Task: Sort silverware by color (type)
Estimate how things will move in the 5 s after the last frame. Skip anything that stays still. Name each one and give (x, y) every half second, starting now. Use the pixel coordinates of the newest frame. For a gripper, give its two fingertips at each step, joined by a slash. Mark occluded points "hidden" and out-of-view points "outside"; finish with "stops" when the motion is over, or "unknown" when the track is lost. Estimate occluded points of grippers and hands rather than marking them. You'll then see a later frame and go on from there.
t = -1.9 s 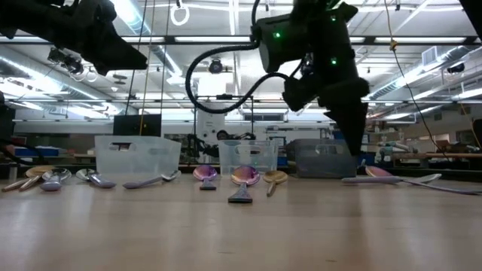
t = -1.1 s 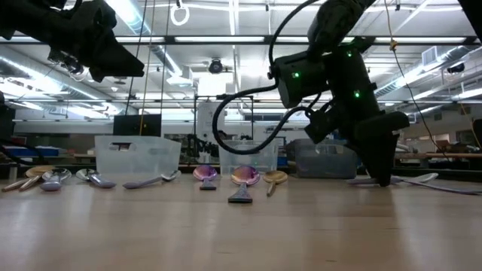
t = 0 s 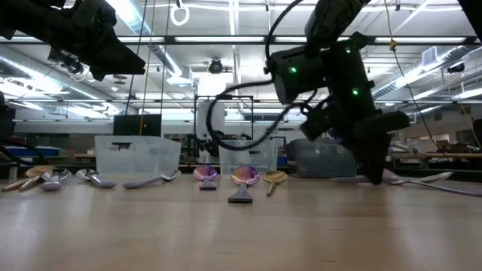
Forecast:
silver spoon with thick handle: (392, 178) (379, 164) (337, 148) (291, 118) (246, 89) (228, 70) (227, 61) (223, 61) (224, 52) (219, 57) (220, 58)
robot's left gripper: (144, 72)/(145, 66) (143, 73)/(144, 67) (136, 78)/(130, 72) (137, 73)/(127, 72) (155, 59)/(148, 69) (185, 45)/(181, 61) (200, 56)/(196, 72) (207, 56)/(204, 72) (208, 56)/(205, 72) (207, 59)/(206, 67) (207, 60)/(205, 68)
robot's right gripper: (376, 182)/(373, 181) (364, 166)/(361, 165) (328, 148)/(329, 148) (271, 124)/(274, 128) (217, 75)/(219, 83) (212, 59)/(214, 67) (210, 57)/(213, 66) (207, 51)/(210, 60) (206, 47)/(208, 56) (203, 48)/(205, 57) (202, 43)/(206, 61)

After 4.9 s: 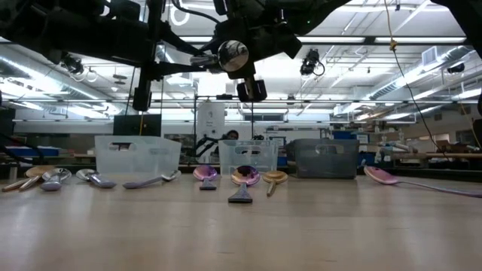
silver spoon with thick handle: (220, 58) (220, 58) (212, 64) (205, 71) (187, 89) (166, 112) (149, 129) (140, 144) hidden hidden hidden
robot's left gripper: (207, 60)/(205, 68) (206, 63)/(204, 71) (200, 73)/(200, 78) (191, 96)/(194, 97) (169, 110)/(172, 110) (152, 129)/(156, 128) (132, 135)/(135, 135) (122, 155)/(126, 155) (121, 157)/(125, 158) (140, 125)/(145, 127) (152, 114)/(156, 113)
robot's right gripper: (202, 45)/(206, 60) (216, 49)/(223, 71) (259, 78)/(266, 88) (275, 76)/(282, 80) (279, 98)/(286, 101) (284, 98)/(291, 100) (272, 83)/(281, 87) (267, 75)/(275, 81) (267, 75)/(275, 81) (268, 75)/(275, 80) (271, 88)/(280, 94)

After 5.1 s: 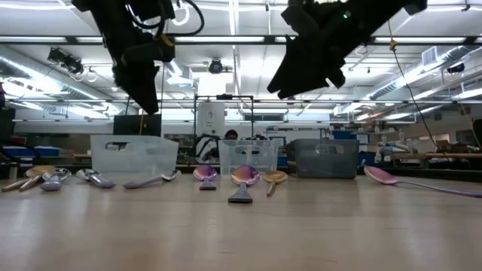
silver spoon with thick handle: (152, 181) (152, 181) (152, 181) (147, 181) (138, 180) (146, 159) (150, 127) (152, 89) (144, 129) (137, 151) hidden
shiny silver spoon: (95, 178) (95, 178) (95, 178) (95, 178) (81, 179) stops
robot's left gripper: (152, 112)/(156, 111) (144, 136)/(149, 136) (151, 164)/(161, 165) (144, 176)/(155, 178) (138, 181)/(142, 182) (145, 169)/(148, 169) (156, 121)/(157, 121) (149, 90)/(151, 90) (136, 128)/(137, 129) (124, 149)/(126, 149) (126, 153)/(130, 154)

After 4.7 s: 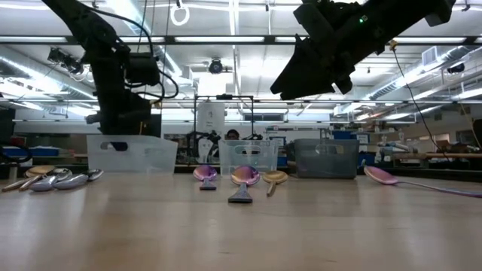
iridescent purple spoon: (206, 177) (206, 177) (206, 177) (206, 177) (206, 177) (206, 177) (206, 177) (206, 177) (204, 177) (191, 178) (189, 166)
robot's left gripper: (123, 153)/(125, 154) (127, 149)/(133, 149) (151, 117)/(155, 117) (139, 108)/(139, 102) (82, 138)/(90, 134) (148, 154)/(156, 150) (183, 157)/(194, 154) (193, 155)/(208, 150) (202, 174)/(217, 172) (186, 184)/(197, 185) (172, 185)/(172, 185)
robot's right gripper: (273, 91)/(282, 98) (273, 91)/(281, 98) (273, 92)/(282, 98) (280, 101)/(288, 105) (279, 100)/(288, 104) (279, 101)/(288, 106) (281, 118)/(288, 120) (298, 128)/(300, 126) (313, 139)/(315, 133) (312, 138)/(314, 133) (315, 141)/(316, 135)

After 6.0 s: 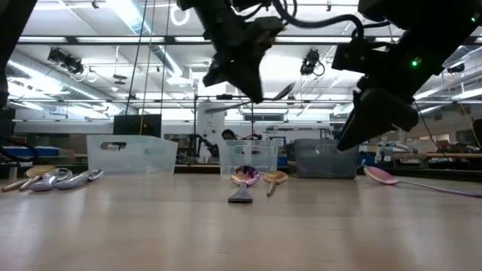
iridescent purple spoon: (252, 100) (288, 87) (301, 99) (310, 117) (319, 102) (328, 87) (326, 74) (322, 57) (322, 50) (322, 47) (316, 50)
robot's left gripper: (260, 101)/(260, 101) (294, 81)/(294, 81) (304, 96)/(304, 96) (311, 117)/(311, 117) (321, 98)/(321, 98) (332, 76)/(332, 76) (327, 74)/(327, 74) (324, 51)/(324, 51) (323, 44)/(324, 43) (322, 44)/(323, 43) (317, 52)/(319, 47)
robot's right gripper: (340, 148)/(341, 140) (342, 139)/(344, 133) (366, 137)/(370, 129) (371, 133)/(376, 127) (388, 109)/(394, 102) (368, 84)/(376, 85) (342, 61)/(353, 66) (326, 69)/(341, 69) (317, 68)/(328, 67) (320, 68)/(321, 67) (319, 71)/(319, 71)

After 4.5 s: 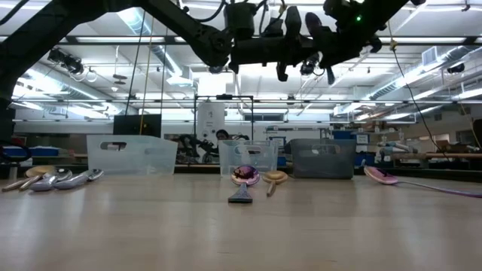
iridescent purple spoon: (322, 47) (316, 50) (312, 66) (310, 79) (310, 87) (313, 93) (309, 102) (304, 122) (306, 137) (309, 145) (316, 154)
robot's left gripper: (322, 44)/(323, 43) (317, 52)/(319, 47) (305, 69)/(309, 60) (301, 76)/(305, 68) (283, 81)/(289, 78) (277, 84)/(282, 80) (267, 91)/(272, 86) (252, 74)/(256, 68) (234, 68)/(236, 63) (227, 74)/(229, 69) (227, 77)/(228, 71)
robot's right gripper: (320, 68)/(321, 67) (319, 71)/(319, 71) (317, 90)/(318, 90) (317, 94)/(317, 94) (318, 103)/(319, 103) (321, 108)/(322, 108) (319, 109)/(319, 109) (311, 138)/(311, 138) (314, 153)/(314, 153) (318, 157)/(318, 157) (329, 161)/(330, 161)

